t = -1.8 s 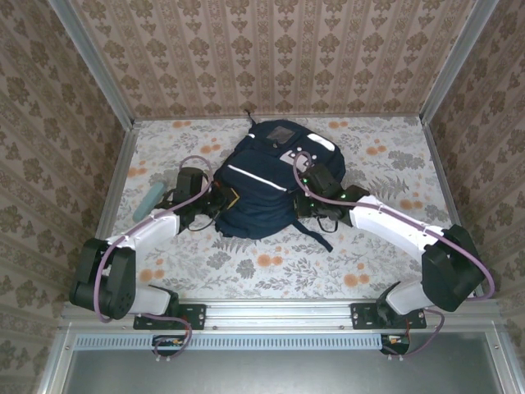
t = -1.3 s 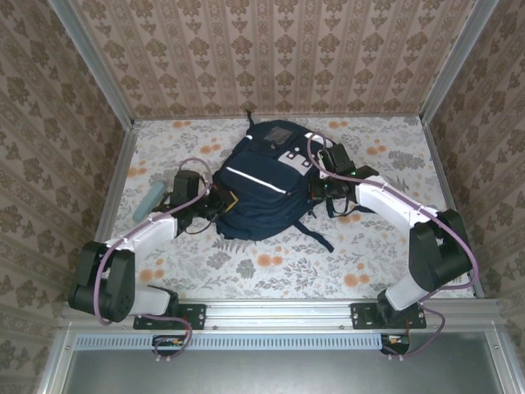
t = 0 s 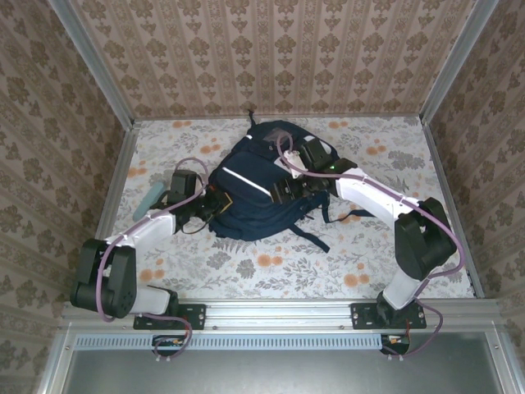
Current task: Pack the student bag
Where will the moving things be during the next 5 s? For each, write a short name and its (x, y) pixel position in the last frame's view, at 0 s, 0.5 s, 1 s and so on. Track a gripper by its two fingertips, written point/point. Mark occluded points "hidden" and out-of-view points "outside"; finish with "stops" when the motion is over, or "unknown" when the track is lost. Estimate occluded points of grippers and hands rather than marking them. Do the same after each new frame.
navy blue backpack: (272, 181) (272, 181) (272, 181) (272, 181) (273, 180) (273, 179) (277, 174) stops
robot's left gripper: (230, 202)/(230, 202) (229, 202)/(229, 202) (230, 202)/(230, 202) (230, 202)/(230, 202) (231, 201)/(231, 201) (229, 202)/(234, 196) (224, 195)/(232, 188) (270, 190)/(272, 190) (279, 196)/(279, 196) (269, 188)/(277, 184) (273, 212)/(282, 211)
robot's right gripper: (273, 195)/(292, 189) (266, 205)/(285, 199) (273, 212)/(285, 206) (277, 211)/(285, 205) (280, 207)/(285, 204) (286, 202)/(288, 201) (301, 195)/(301, 195) (293, 204)/(293, 204) (284, 218)/(284, 218) (301, 191)/(319, 195) (293, 191)/(302, 197)

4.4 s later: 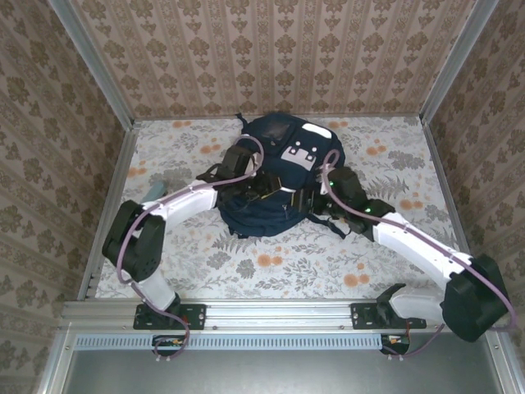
navy blue backpack: (280, 174) (280, 174) (280, 174) (280, 174) (281, 175) (285, 177) (291, 180) stops
robot's left gripper: (273, 191)/(280, 187) (271, 208)/(279, 206) (279, 215)/(287, 214) (285, 212)/(289, 211) (277, 211)/(277, 211) (258, 204)/(258, 204) (282, 207)/(282, 207) (282, 206)/(287, 207) (274, 211)/(282, 212) (280, 213)/(283, 214) (273, 207)/(273, 207)
robot's right gripper: (294, 199)/(310, 199) (295, 191)/(306, 198) (291, 193)/(297, 197) (291, 194)/(294, 196) (298, 194)/(299, 195) (316, 189)/(317, 189) (328, 187)/(339, 196) (307, 200)/(317, 211) (303, 194)/(313, 205) (305, 194)/(312, 203) (312, 192)/(313, 193)

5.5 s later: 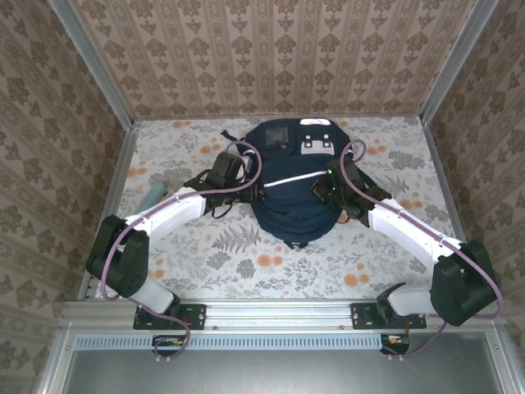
light blue pencil case: (150, 203) (150, 203) (150, 203) (151, 204) (153, 205) (154, 206) (156, 208) (159, 210) (174, 215) (216, 227) (238, 237)
robot's left gripper: (251, 190)/(251, 190) (239, 181)/(247, 181) (153, 188)/(175, 176) (147, 185)/(173, 176) (154, 190)/(177, 191) (159, 194)/(169, 195) (156, 198)/(180, 203) (154, 199)/(169, 206) (171, 197)/(179, 200) (215, 215)/(223, 217) (234, 219)/(253, 224)
robot's right gripper: (317, 188)/(318, 188) (323, 189)/(324, 189) (312, 182)/(330, 196) (312, 186)/(333, 203) (312, 186)/(333, 202) (312, 186)/(332, 203) (312, 186)/(332, 202) (312, 186)/(332, 202) (311, 188)/(332, 204) (310, 190)/(331, 206) (311, 196)/(332, 210)

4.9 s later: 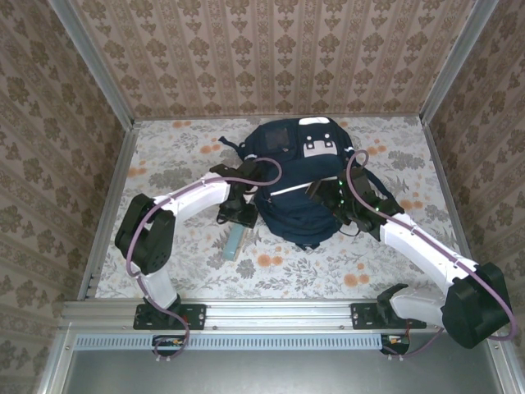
light blue pencil case: (238, 237) (238, 237) (238, 237) (238, 237) (241, 237) (243, 233) (283, 210) (321, 205) (356, 206) (363, 206) (363, 206)
robot's left gripper: (233, 221)/(248, 225) (212, 194)/(241, 198) (165, 212)/(195, 204) (158, 212)/(186, 200) (157, 212)/(185, 201) (164, 210)/(191, 199) (191, 201)/(218, 194) (276, 184)/(299, 200) (299, 186)/(308, 210) (294, 175)/(302, 200) (298, 182)/(305, 206)
robot's right gripper: (311, 192)/(332, 207) (280, 212)/(304, 218) (232, 223)/(258, 225) (234, 223)/(251, 226) (239, 225)/(251, 227) (241, 224)/(250, 224) (273, 194)/(283, 195) (352, 186)/(361, 191) (372, 191)/(380, 197) stops

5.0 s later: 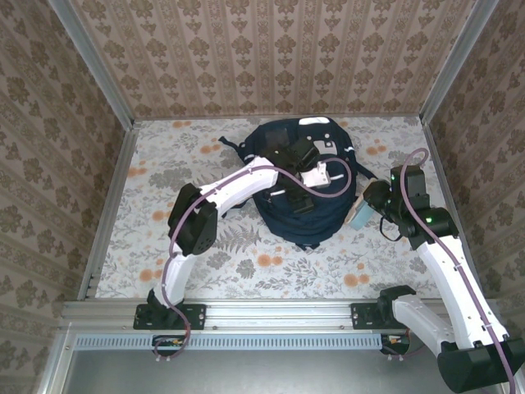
light blue pencil case: (363, 206) (361, 205) (353, 205) (349, 202) (341, 193) (333, 187) (325, 185) (315, 174) (310, 172) (311, 171) hidden
robot's left gripper: (298, 182)/(305, 206) (299, 177)/(305, 197) (293, 178)/(297, 188) (287, 181)/(290, 189) (294, 162)/(295, 163) (302, 160)/(303, 161) stops
robot's right gripper: (371, 191)/(379, 197) (369, 191)/(377, 197) (360, 191)/(367, 197) (358, 190)/(365, 196) (352, 186)/(358, 192) (343, 172)/(346, 179) (337, 177)/(338, 185) (327, 162)/(328, 170) (319, 155)/(322, 170) (322, 169)/(324, 175) (310, 164)/(311, 166)

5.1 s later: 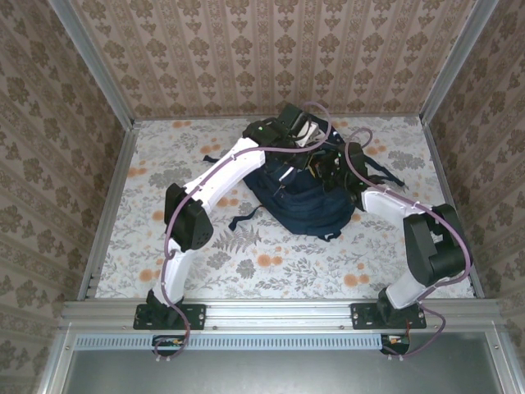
navy blue backpack: (300, 177) (301, 176) (302, 175) (303, 175) (304, 175) (307, 174) (311, 174) (311, 174) (311, 174) (304, 175) (297, 176)
robot's left gripper: (305, 160)/(306, 161) (299, 156)/(314, 160) (256, 174)/(269, 169) (264, 177)/(274, 171) (270, 181)/(276, 177) (280, 176)/(280, 176) (285, 175)/(285, 175) (286, 175)/(286, 175) (285, 175)/(285, 175) (280, 175)/(280, 175) (240, 166)/(249, 159)
robot's right gripper: (309, 162)/(310, 164) (332, 176)/(336, 185) (326, 194)/(342, 207) (319, 196)/(337, 209) (318, 197)/(336, 210) (296, 199)/(314, 205) (287, 203)/(298, 207) (292, 199)/(300, 202) (299, 202)/(299, 203) (319, 204)/(319, 204) (289, 204)/(290, 204)

